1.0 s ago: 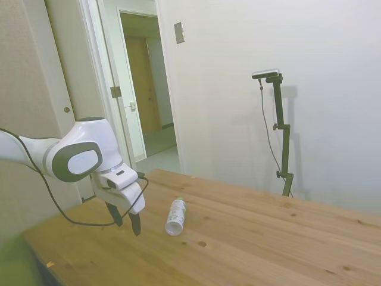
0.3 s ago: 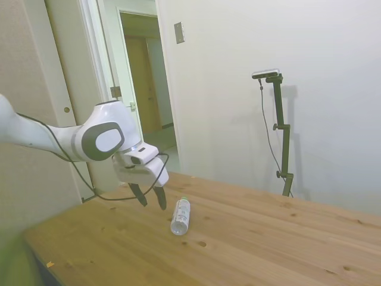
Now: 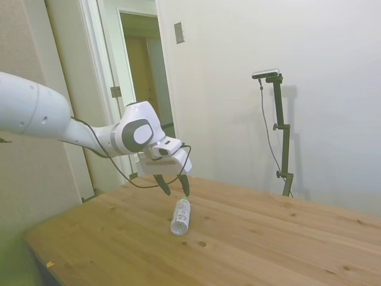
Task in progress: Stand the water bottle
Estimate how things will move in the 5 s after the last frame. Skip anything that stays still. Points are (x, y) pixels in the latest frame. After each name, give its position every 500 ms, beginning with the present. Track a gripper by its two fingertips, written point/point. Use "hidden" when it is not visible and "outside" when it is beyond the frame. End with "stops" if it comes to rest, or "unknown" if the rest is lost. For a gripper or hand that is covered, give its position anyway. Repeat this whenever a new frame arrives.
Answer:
white plastic bottle with green cap: (181, 216) (181, 216) (181, 216) (181, 216) (181, 216) (179, 217) (176, 213) (176, 204) (185, 197) (198, 199) (221, 194)
gripper: (184, 196)/(167, 195) (199, 187)/(183, 187) (196, 195)/(179, 194) (193, 201)/(176, 200) (195, 206)/(178, 204) (193, 206)/(182, 205) (190, 207)/(185, 206) (195, 193)/(191, 192) (209, 176)/(207, 175) (210, 180)/(208, 179) (232, 170)/(230, 168)

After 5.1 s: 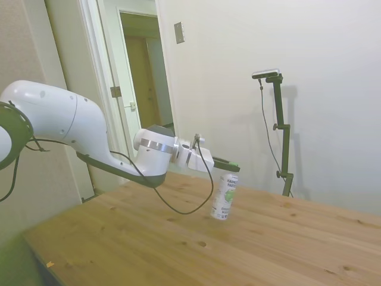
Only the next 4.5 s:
white plastic bottle with green cap: (226, 193) (241, 186) (255, 184) (260, 181) (260, 183) (261, 185) (263, 185) stops
gripper: (236, 168)/(235, 166) (248, 163)/(247, 161) (258, 160)/(257, 158) (263, 159)/(263, 157) (263, 160)/(262, 158) (262, 162)/(261, 160) (262, 162)/(261, 160) (262, 161)/(260, 157) (250, 163)/(247, 157) (229, 159)/(224, 153)

